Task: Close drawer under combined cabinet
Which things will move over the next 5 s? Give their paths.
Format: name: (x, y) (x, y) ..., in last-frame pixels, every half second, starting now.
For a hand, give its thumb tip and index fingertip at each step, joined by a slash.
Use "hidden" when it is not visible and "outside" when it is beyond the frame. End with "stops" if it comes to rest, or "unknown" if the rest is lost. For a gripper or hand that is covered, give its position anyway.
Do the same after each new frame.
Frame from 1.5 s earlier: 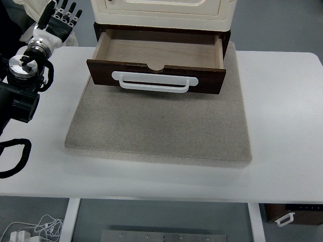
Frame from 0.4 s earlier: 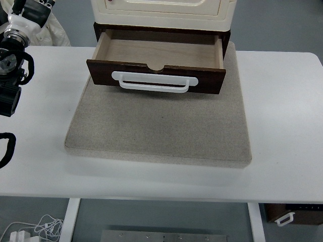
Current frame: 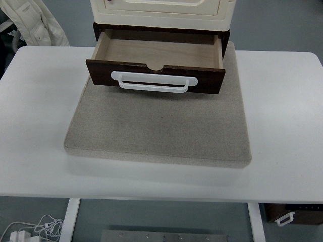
black and white robot hand: outside outside outside outside (196, 93)/(243, 33) (158, 144)/(201, 105) (136, 154)/(172, 125) (136, 143)/(166, 117) (140, 135)/(167, 108) (146, 131)/(172, 103) (150, 123)/(173, 96)

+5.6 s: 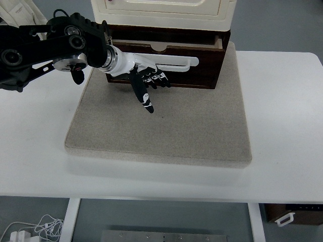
black and white robot hand: (152, 112)/(170, 86) (153, 103)/(167, 77) (153, 96)/(166, 71) (152, 93)/(163, 66) (174, 80)/(189, 50) (212, 25)/(224, 1) outside outside outside outside outside

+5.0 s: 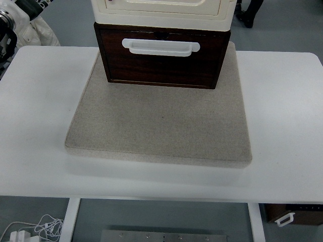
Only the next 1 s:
robot's left hand: outside outside (63, 0)

